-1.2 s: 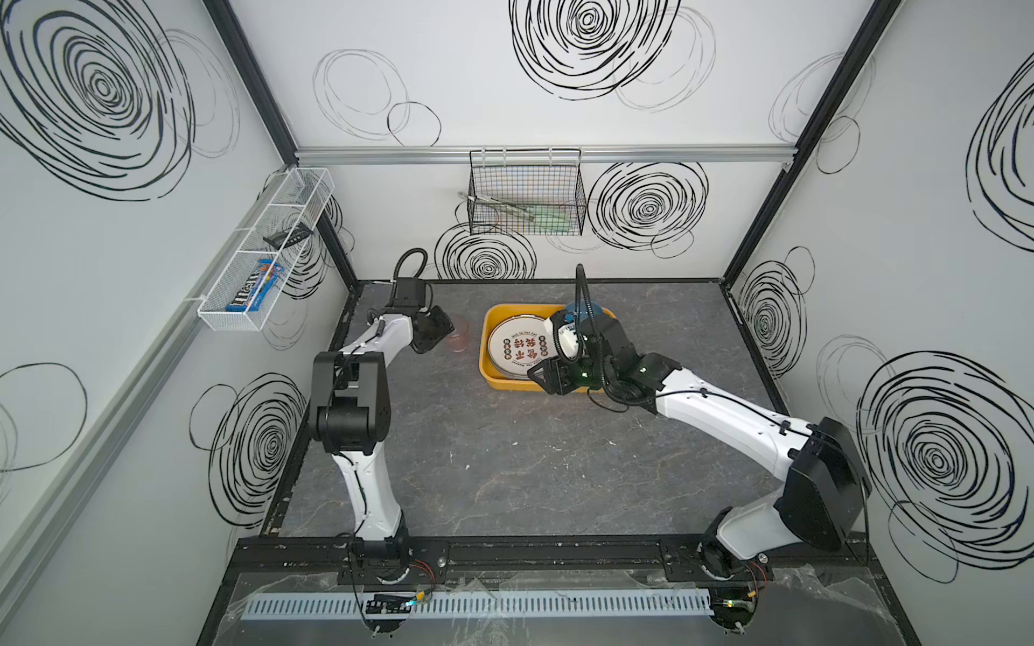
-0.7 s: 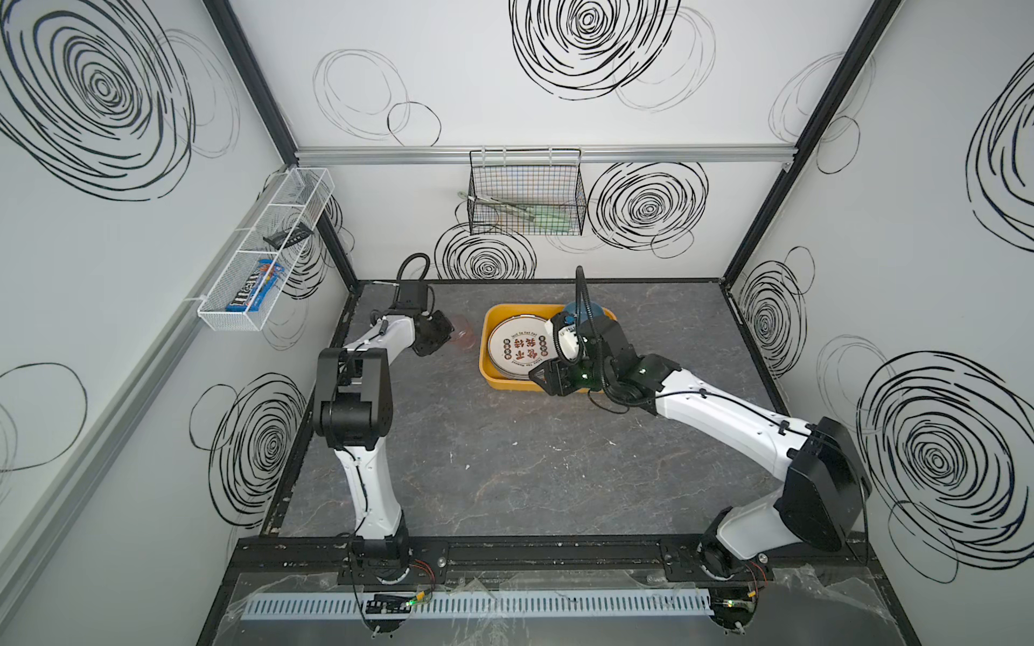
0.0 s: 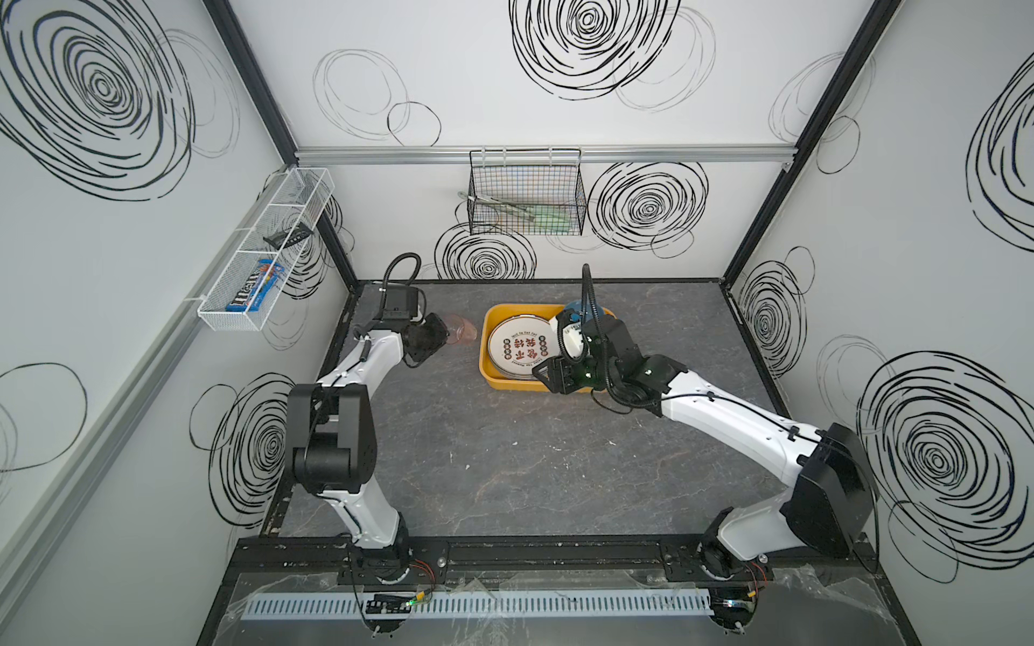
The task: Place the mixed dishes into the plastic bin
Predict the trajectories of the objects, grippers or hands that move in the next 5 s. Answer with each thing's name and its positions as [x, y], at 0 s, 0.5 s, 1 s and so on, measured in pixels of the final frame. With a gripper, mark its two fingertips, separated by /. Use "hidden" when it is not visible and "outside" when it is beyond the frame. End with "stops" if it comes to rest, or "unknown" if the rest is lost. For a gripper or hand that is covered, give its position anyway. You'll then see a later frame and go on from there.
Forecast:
translucent pink cup: [462, 331] [470, 342] [498, 360] [515, 373] [520, 376] [526, 378] [551, 358] [587, 344] [600, 346] stops
robot's left gripper: [447, 336]/[447, 335] [457, 347]/[458, 346] [484, 362]/[485, 361] [506, 373]/[508, 372] [511, 376]/[514, 376] [512, 368]/[520, 366] [509, 369]/[525, 364] [512, 376]/[530, 370] stops
robot's right gripper: [533, 372]/[550, 366] [538, 371]/[556, 366] [532, 355]/[550, 352] [518, 366]/[535, 362] [528, 366]/[538, 364] [543, 364]/[545, 363] [570, 349]/[571, 349] [608, 334]/[610, 334] [628, 334]/[630, 334] stops

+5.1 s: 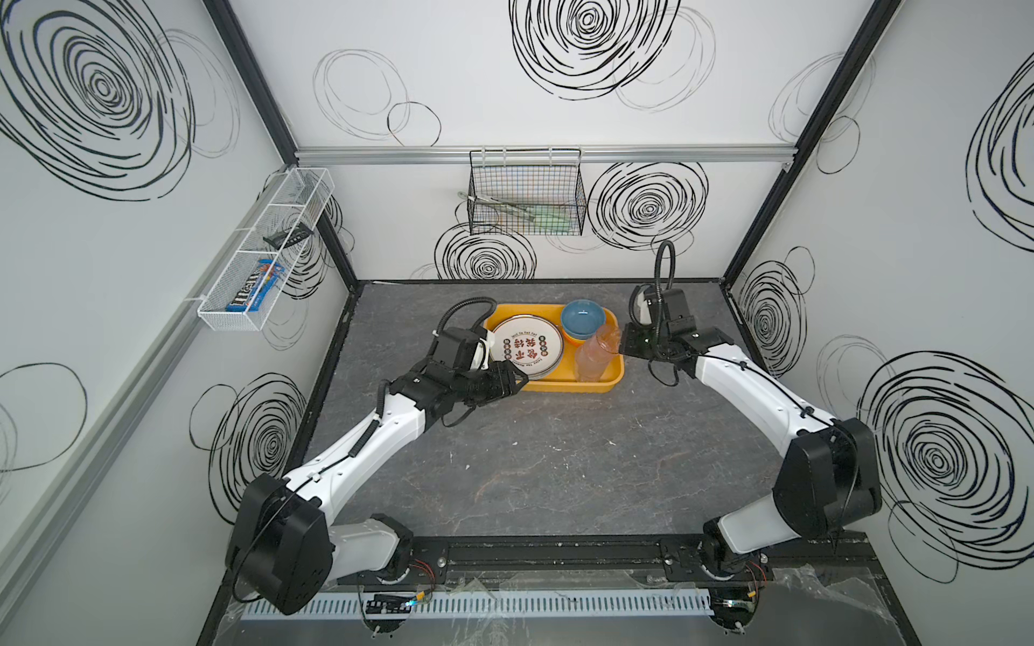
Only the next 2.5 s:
robot's left gripper: [512, 384]/[530, 377] [512, 384]/[530, 377] [511, 384]/[529, 376] [477, 375]/[505, 360] [425, 355]/[460, 343] [392, 364]/[429, 354]
robot's right gripper: [624, 340]/[625, 340] [618, 343]/[620, 344] [615, 343]/[625, 345] [624, 332]/[650, 340] [647, 328]/[686, 340] [690, 355]/[732, 371]

